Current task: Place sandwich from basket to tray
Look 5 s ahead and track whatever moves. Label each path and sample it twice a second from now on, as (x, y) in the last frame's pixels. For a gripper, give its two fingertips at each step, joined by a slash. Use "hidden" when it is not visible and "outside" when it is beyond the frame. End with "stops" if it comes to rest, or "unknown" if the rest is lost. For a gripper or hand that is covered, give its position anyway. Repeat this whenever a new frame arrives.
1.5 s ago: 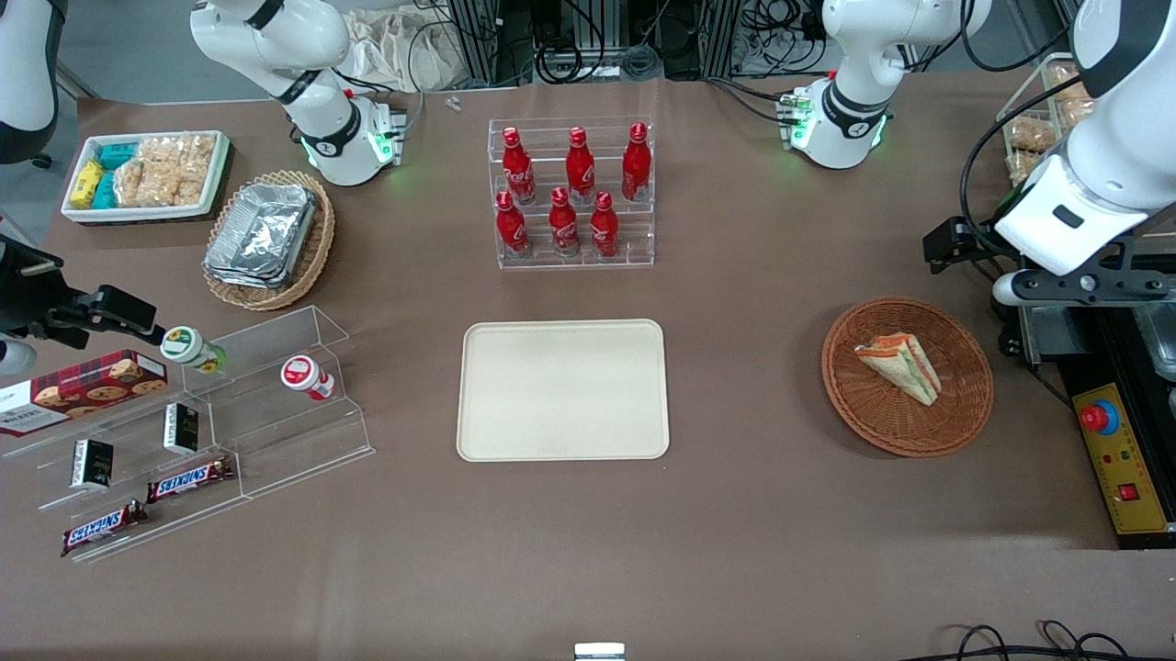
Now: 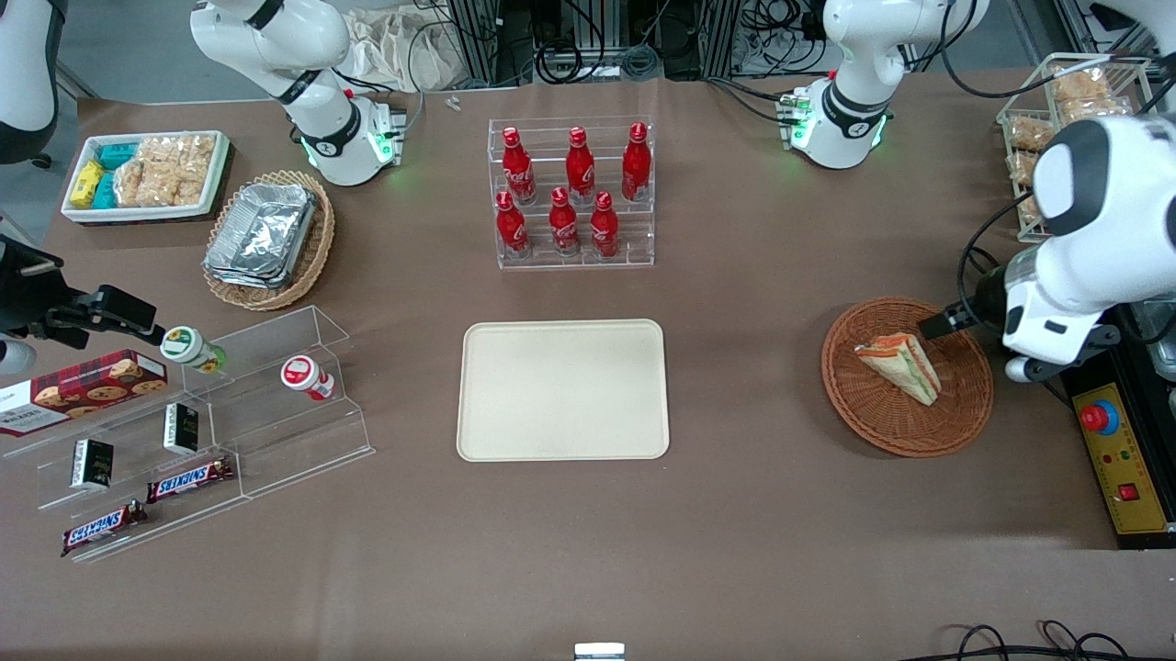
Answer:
wrapped triangular sandwich: (902, 365) (902, 365) (902, 365) (902, 365) (927, 337) (838, 310) (734, 313) (677, 340) (642, 369) stops
gripper: (923, 332)/(975, 307) (900, 361)/(938, 329) (891, 374)/(925, 340) (887, 373)/(910, 349) (921, 341)/(935, 329) (836, 296)/(847, 292) (718, 281)/(730, 280) (650, 325)/(661, 325) (632, 348)/(642, 349) (627, 363)/(650, 365) (626, 370)/(681, 368)

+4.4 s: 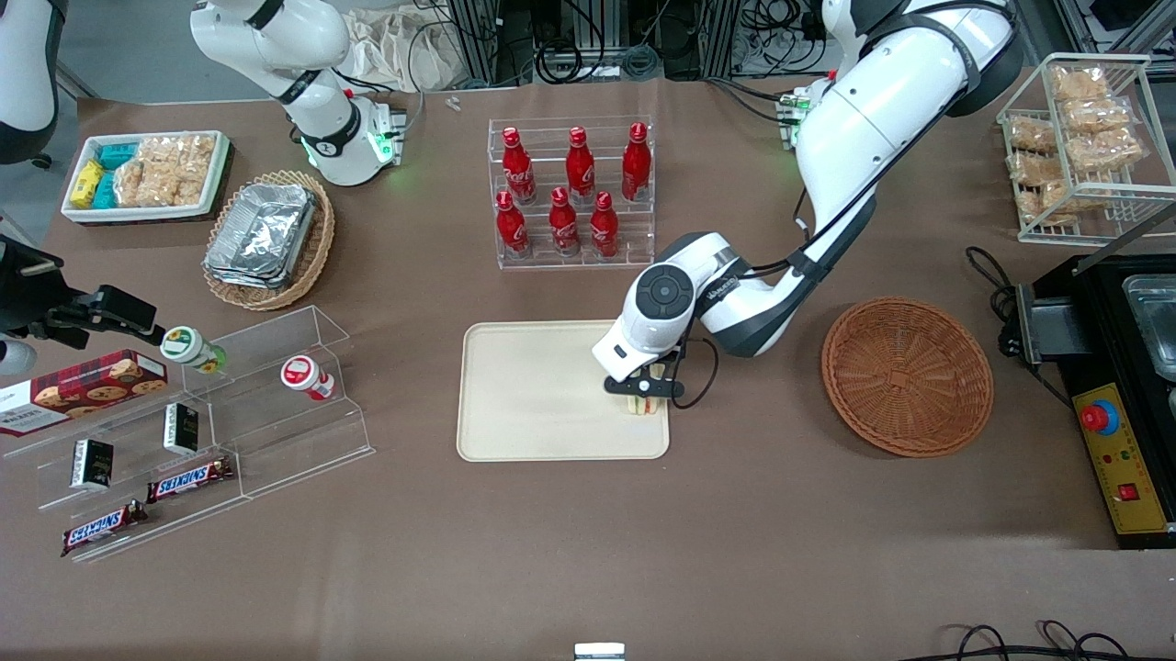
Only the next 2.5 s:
gripper: (628, 360)/(646, 362) (621, 374)/(675, 374) (691, 324)/(756, 313) (821, 316)/(892, 310) (935, 295)/(1011, 298) (939, 251)/(1016, 254)

